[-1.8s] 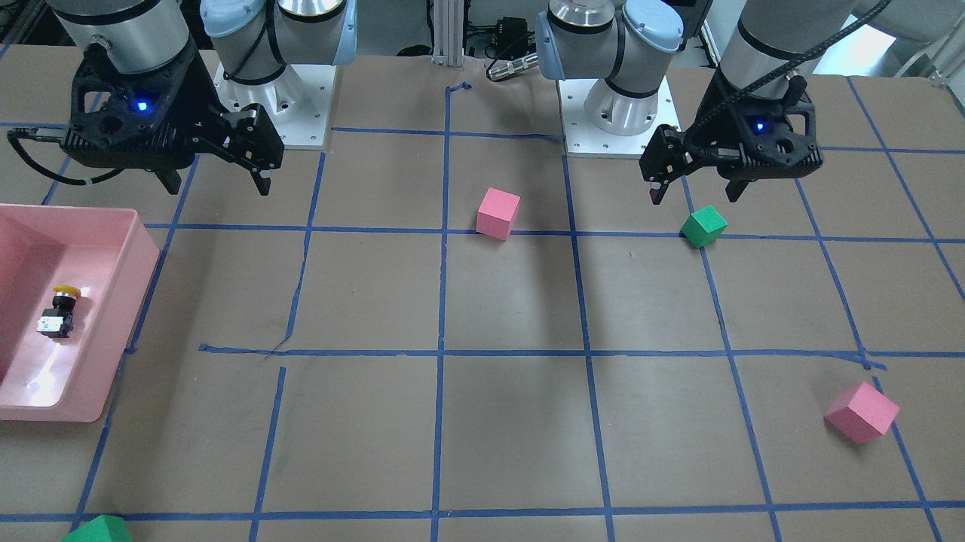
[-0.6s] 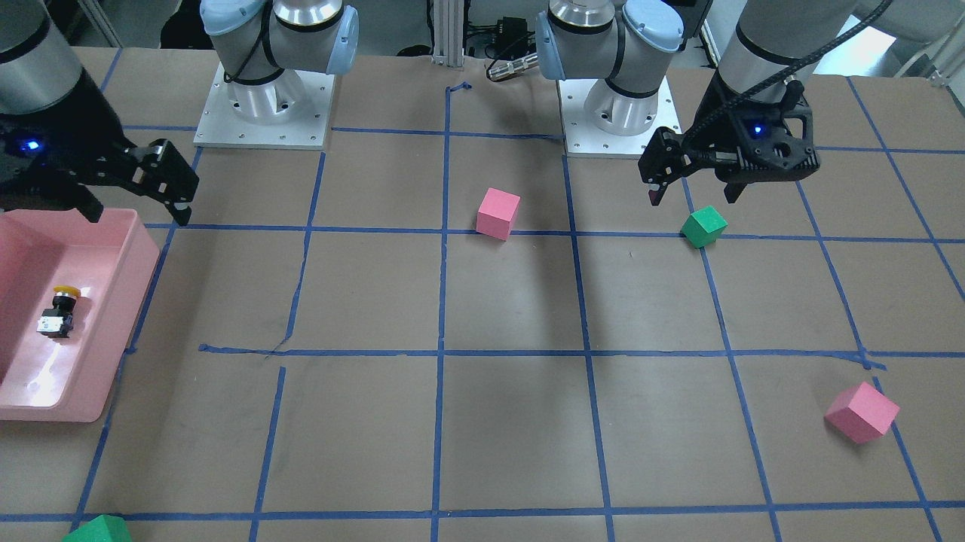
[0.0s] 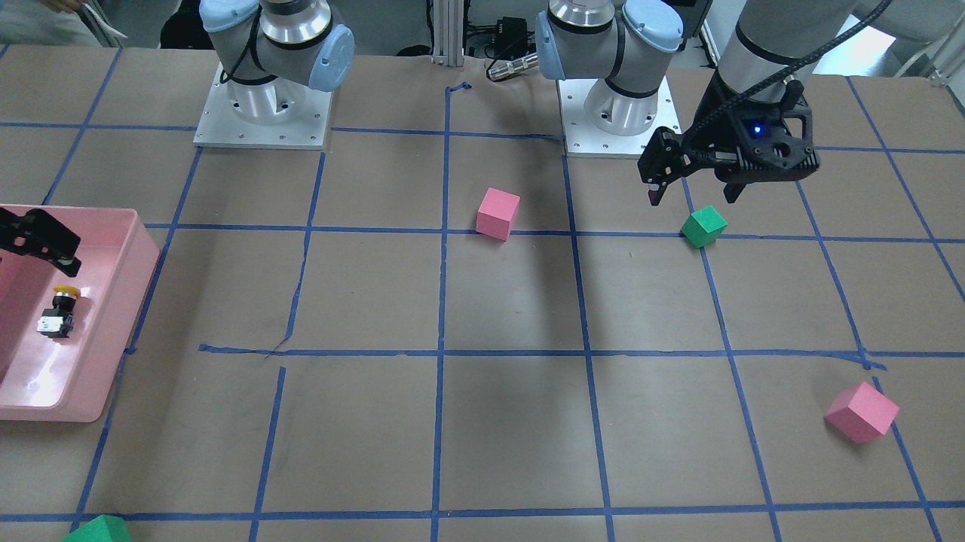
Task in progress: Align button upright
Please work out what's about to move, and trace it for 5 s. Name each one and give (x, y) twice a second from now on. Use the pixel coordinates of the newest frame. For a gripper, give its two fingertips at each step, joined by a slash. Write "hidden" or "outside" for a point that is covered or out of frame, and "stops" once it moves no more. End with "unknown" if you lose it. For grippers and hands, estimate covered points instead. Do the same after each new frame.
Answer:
yellow-capped black push button: (59, 312) (59, 312) (59, 312) (59, 312) (59, 312) (59, 312) (60, 311) (62, 310) (51, 306) (38, 301) (95, 302)
robot's right gripper: (66, 281)/outside (57, 312)/outside (68, 317)/(9, 312) (72, 322)/(15, 316) (75, 329)/(17, 327) (82, 330)/(23, 332) (84, 330)/(29, 333) (73, 332)/(49, 333) (56, 326)/(31, 327) (12, 317)/outside (102, 337)/(70, 339)

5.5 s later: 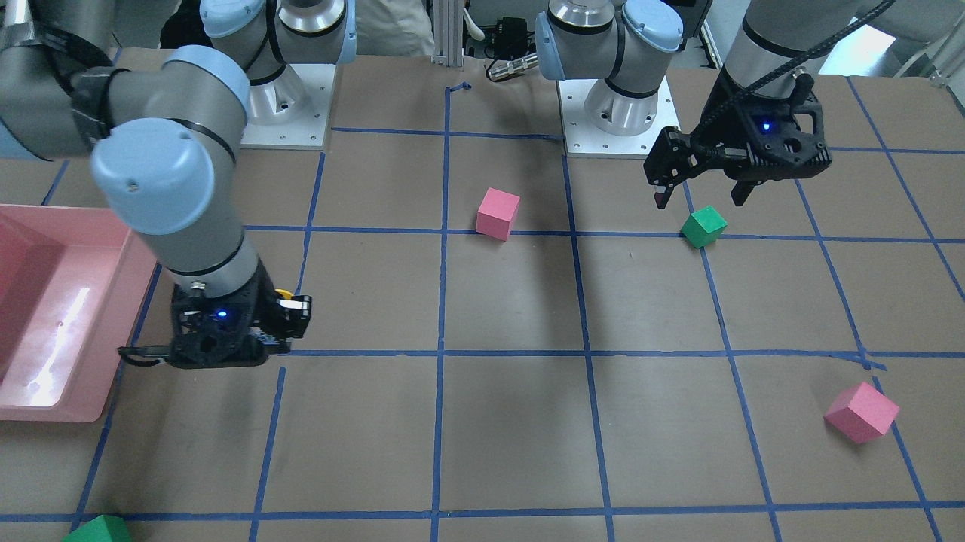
yellow-capped black push button: (276, 315) hidden hidden hidden hidden hidden hidden (454, 337) stops
robot's left gripper: (733, 198)/(662, 204) (734, 200)/(663, 205) (733, 199)/(662, 204) (732, 200)/(661, 205) (733, 200)/(662, 205) (730, 201)/(660, 205) (728, 207)/(659, 211) (712, 224)/(646, 227) (642, 249)/(578, 251) (566, 263)/(510, 269) (529, 277)/(478, 287)
robot's right gripper: (285, 344)/(257, 345) (417, 356)/(392, 358) (468, 356)/(445, 358) (468, 355)/(446, 357) (467, 350)/(444, 353) (479, 341)/(426, 349) (395, 295)/(328, 303) (327, 199)/(248, 209) (287, 186)/(201, 196) stops

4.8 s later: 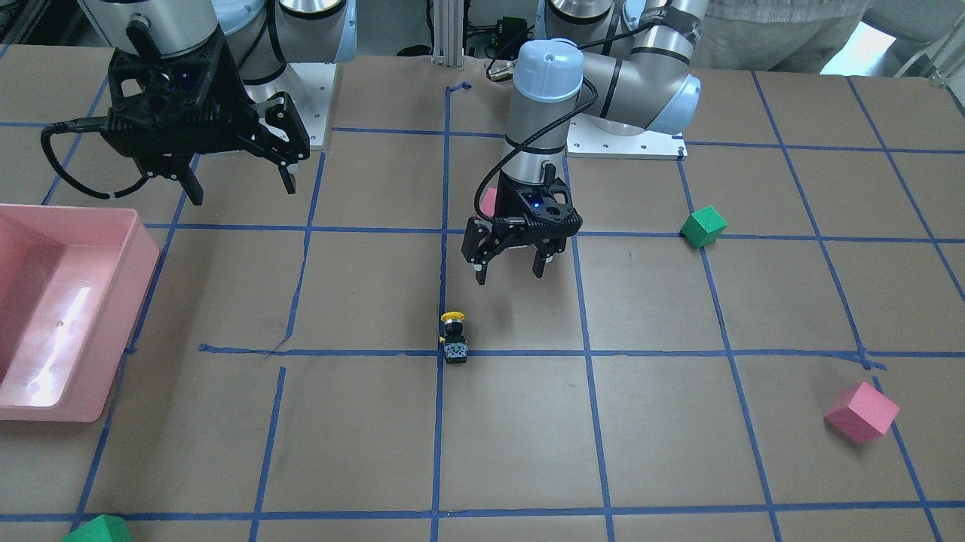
yellow-capped black push button: (454, 337) (454, 337) (454, 337) (454, 337) (455, 336) (455, 336) (455, 335) (455, 335) (450, 328) (441, 318) (438, 313)
robot's left gripper: (538, 270)/(486, 279) (511, 287)/(461, 297) (491, 309)/(441, 318) (481, 324)/(430, 332) (470, 327)/(433, 333) (462, 326)/(444, 330) (457, 327)/(441, 335) (462, 327)/(451, 341) (436, 302)/(430, 319) (431, 295)/(426, 311) (438, 299)/(433, 316)

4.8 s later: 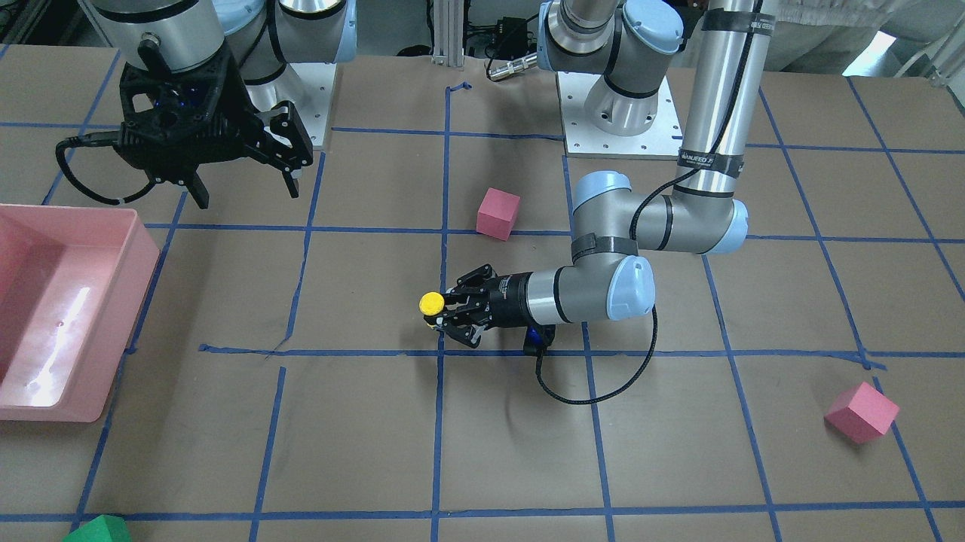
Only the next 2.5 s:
robot's left gripper: (436, 298)/(430, 315) (445, 303)/(440, 322) (468, 298)/(457, 343) (524, 332)/(512, 379) (660, 340)/(623, 371) (785, 266)/(721, 286)

